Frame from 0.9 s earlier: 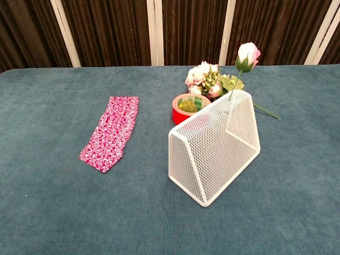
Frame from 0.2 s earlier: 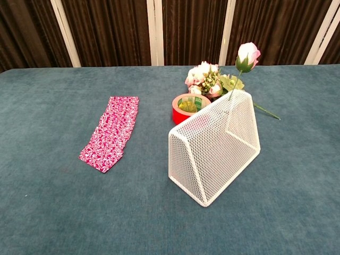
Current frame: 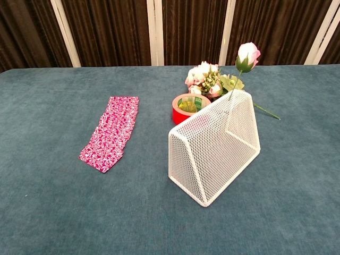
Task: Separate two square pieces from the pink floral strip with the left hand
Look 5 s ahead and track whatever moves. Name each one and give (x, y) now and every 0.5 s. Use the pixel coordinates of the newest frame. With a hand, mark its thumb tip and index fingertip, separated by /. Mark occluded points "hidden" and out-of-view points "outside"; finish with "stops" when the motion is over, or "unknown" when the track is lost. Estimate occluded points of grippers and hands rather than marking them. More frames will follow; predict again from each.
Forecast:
pink patterned square piece: (101, 157) (101, 157) (101, 157) (101, 157) (101, 157) (103, 158) (98, 164) (80, 172) (57, 192) (49, 200) (48, 201)
left robot hand: outside outside (0, 106)/(21, 85) (31, 140)/(62, 122) (56, 160)/(89, 145) (73, 171)/(104, 157) (67, 179)/(99, 163) (45, 188)/(80, 172) (16, 206)/(58, 191) (5, 190)/(52, 175) (35, 151)/(74, 136)

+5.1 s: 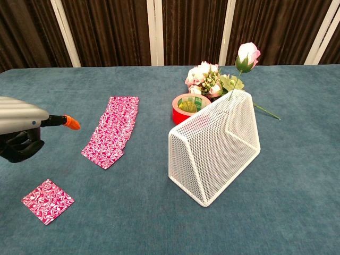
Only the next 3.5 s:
pink patterned square piece: (103, 154) (103, 154) (101, 153) (92, 151) (67, 150) (48, 150) stops
left robot hand: (42, 143)/(79, 128) (66, 157)/(95, 145) (70, 162)/(99, 152) (61, 162)/(89, 150) (33, 159)/(62, 148) (6, 152)/(34, 139) (0, 145)/(25, 129) outside

